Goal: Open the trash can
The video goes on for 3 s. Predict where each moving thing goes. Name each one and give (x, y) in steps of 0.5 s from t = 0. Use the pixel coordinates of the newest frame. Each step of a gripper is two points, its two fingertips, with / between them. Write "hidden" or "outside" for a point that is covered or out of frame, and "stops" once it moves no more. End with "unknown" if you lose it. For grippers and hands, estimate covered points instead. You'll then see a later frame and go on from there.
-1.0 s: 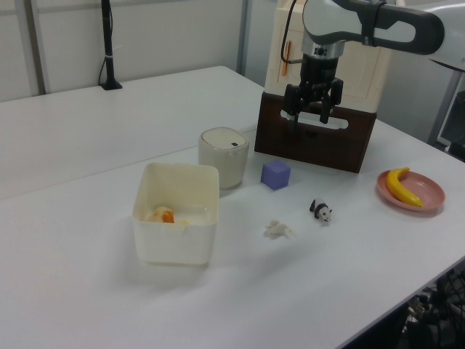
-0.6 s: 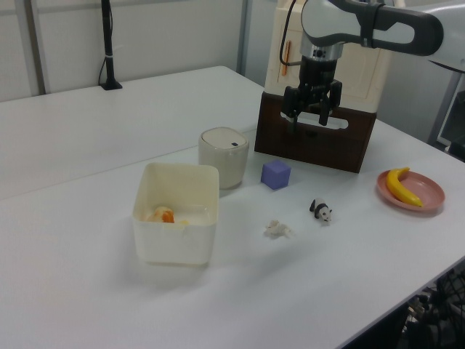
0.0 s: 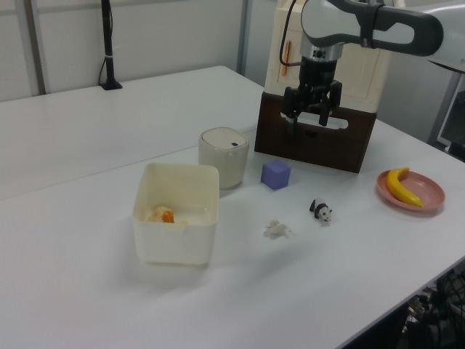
gripper: (321, 125)/(292, 131) (310, 136)/(292, 141) (270, 127)/(265, 128) (244, 134)/(239, 135) (239, 140)/(234, 141) (238, 134)/(233, 135) (269, 123)/(256, 125)

